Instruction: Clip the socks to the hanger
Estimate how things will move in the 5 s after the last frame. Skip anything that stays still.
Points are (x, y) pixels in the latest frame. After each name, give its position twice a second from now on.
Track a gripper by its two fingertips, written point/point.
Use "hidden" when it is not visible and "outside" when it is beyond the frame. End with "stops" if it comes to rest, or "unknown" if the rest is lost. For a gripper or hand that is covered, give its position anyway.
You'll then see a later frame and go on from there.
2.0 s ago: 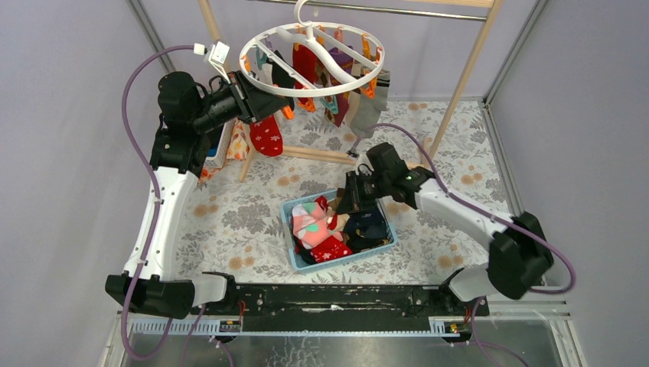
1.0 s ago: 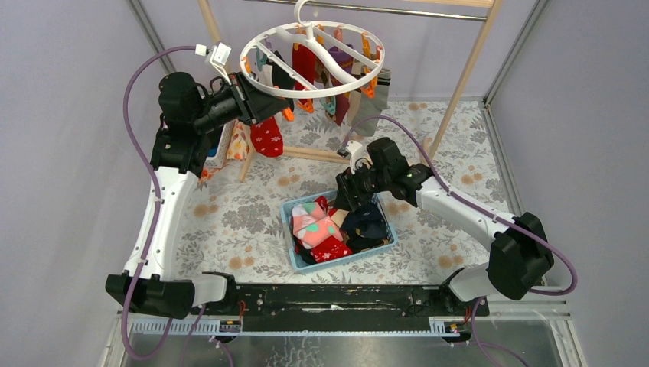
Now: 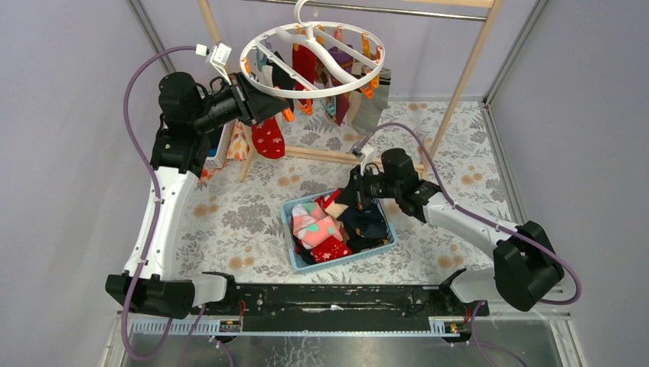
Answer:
navy sock with red and beige cuff: (346, 209) (324, 182) (301, 158) (301, 158) (301, 159) (301, 161) (301, 158) (300, 156) (299, 154) (298, 151) (301, 147)
robot's left gripper: (286, 102)/(289, 103) (290, 105)/(293, 105) (291, 106)/(294, 106) (291, 107)/(293, 107) (290, 104)/(292, 105) (291, 106)/(293, 107) (291, 106)/(293, 107) (291, 107)/(293, 108) (291, 107)/(293, 108) (289, 109)/(295, 111) (289, 125)/(292, 126)
robot's right gripper: (335, 200)/(335, 200) (309, 161)/(309, 161) (300, 132)/(300, 132) (297, 129)/(297, 129) (297, 134)/(297, 134) (298, 134)/(298, 134) (298, 131)/(298, 131) (298, 125)/(298, 125) (298, 119)/(298, 119) (298, 116)/(298, 115) (299, 114)/(297, 111)

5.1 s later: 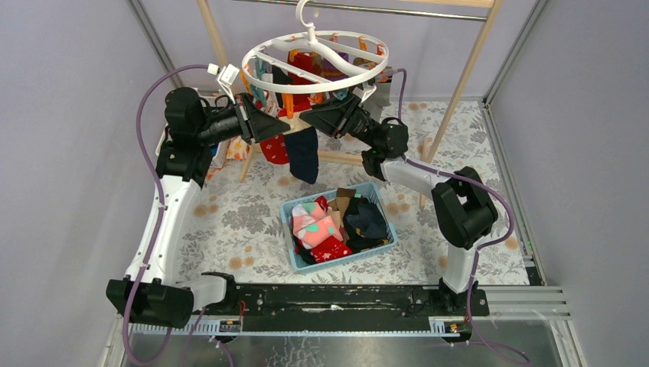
navy sock with red and beige cuff: (301, 146) (294, 143) (291, 143) (291, 142) (291, 142) (287, 144) (285, 146) (284, 149) (282, 148) (284, 141) (287, 135)
white round clip hanger: (315, 64) (312, 64) (311, 63) (307, 63) (304, 63) (305, 63) (303, 63) (301, 62) (303, 62) (303, 61) (309, 64)
robot's left gripper: (290, 126)/(291, 126) (288, 124)/(288, 124) (284, 125)/(284, 125) (283, 125)/(283, 125) (283, 125)/(283, 125) (281, 125)/(281, 125) (280, 129)/(280, 129) (278, 130)/(278, 130) (276, 129)/(276, 129) (260, 120)/(275, 126) (269, 121)/(286, 128)
robot's right gripper: (300, 114)/(296, 111) (310, 124)/(306, 115) (322, 106)/(320, 99) (322, 95)/(317, 88) (306, 108)/(302, 99) (333, 118)/(334, 101) (309, 109)/(310, 98) (307, 102)/(306, 93) (306, 100)/(306, 97) (305, 102)/(305, 99) (301, 104)/(303, 101)

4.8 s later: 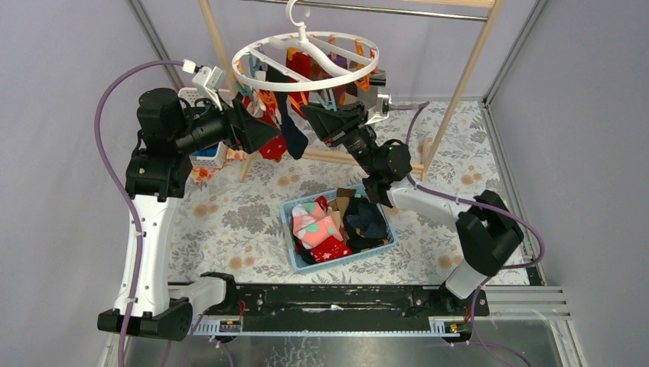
navy sock with red and beige cuff: (290, 126) (280, 152) (277, 144) (268, 136) (272, 134) (277, 133) (271, 130) (276, 125) (271, 126) (276, 129) (271, 127)
white round clip hanger: (306, 63) (314, 66) (317, 66) stops
robot's left gripper: (262, 122)/(281, 130) (276, 107)/(291, 111) (264, 101)/(284, 108) (272, 100)/(289, 105) (279, 94)/(290, 94) (283, 101)/(292, 99) (286, 97)/(288, 96) stops
robot's right gripper: (302, 106)/(303, 103) (291, 106)/(294, 103) (286, 106)/(291, 103) (286, 107)/(290, 103) (286, 107)/(290, 104) (282, 108)/(287, 105) (278, 111)/(289, 103) (303, 153)/(328, 140) (316, 215)/(334, 204) (326, 232)/(331, 229) (330, 210)/(330, 210)

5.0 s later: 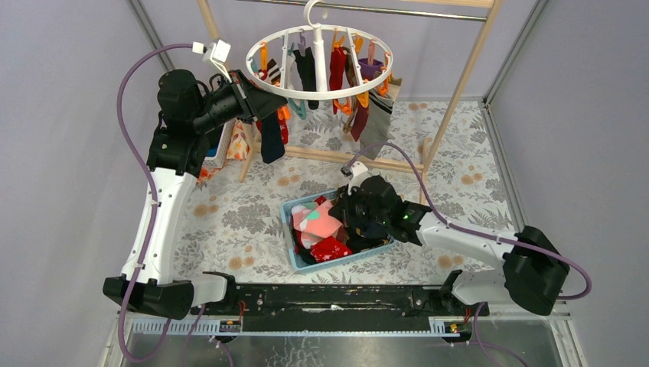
pink sock with green dots: (318, 221) (325, 206) (334, 216) (345, 231) (348, 236) (339, 244) (339, 242) (340, 240) stops
robot's right gripper: (330, 212)/(330, 212) (339, 190)/(339, 190) (385, 168)/(385, 168) (352, 209)/(352, 209) (321, 237)/(329, 232) (323, 220)/(340, 214) (325, 262)/(339, 234) (334, 247)/(345, 215) (328, 253)/(339, 220) (325, 281)/(321, 254) (317, 274)/(314, 262)

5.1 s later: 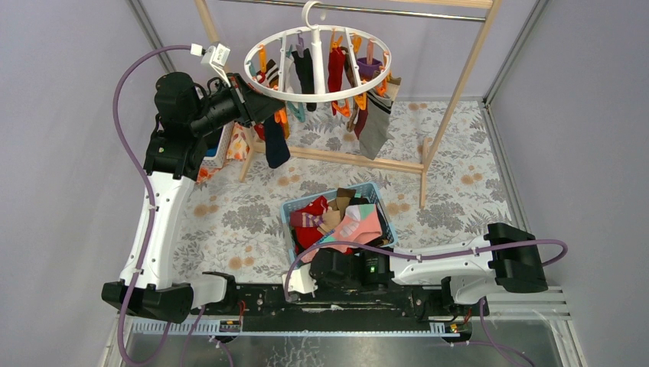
pink sock with green dots: (343, 237) (345, 235) (337, 211) (325, 196) (315, 186) (305, 174) (301, 168) stops
robot's left gripper: (283, 103)/(284, 103) (283, 103)/(284, 103) (285, 102)/(286, 102) (290, 103)/(290, 103) (291, 104)/(292, 104) (292, 104)/(293, 104) (292, 104)/(293, 105) (293, 105)/(293, 105) (292, 105)/(293, 105) (292, 106)/(294, 106) (289, 109)/(296, 111)
robot's right gripper: (316, 272)/(315, 265) (312, 256)/(312, 256) (307, 193)/(307, 193) (297, 173)/(297, 173) (304, 145)/(304, 145) (302, 134)/(302, 134) (301, 134)/(301, 134) (299, 132)/(299, 132) (298, 128)/(298, 128) (299, 121)/(299, 121) (304, 118)/(302, 117)

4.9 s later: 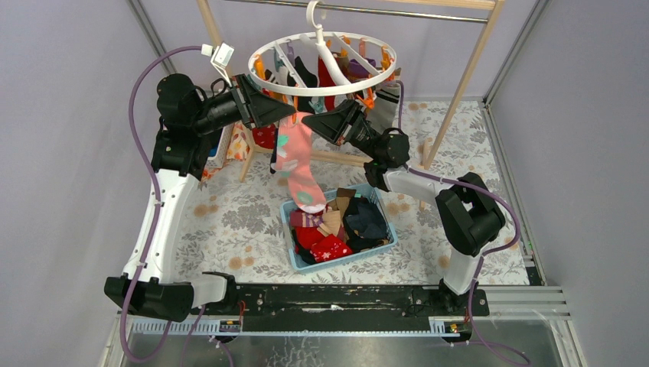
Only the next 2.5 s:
robot's left gripper: (291, 107)/(295, 108) (278, 113)/(290, 116) (235, 127)/(256, 128) (231, 180)/(253, 177) (239, 178)/(261, 179) (237, 172)/(263, 173)
robot's right gripper: (301, 118)/(301, 118) (311, 130)/(306, 127) (342, 167)/(353, 167) (428, 163)/(454, 178) (454, 186)/(479, 202) (431, 173)/(458, 180)

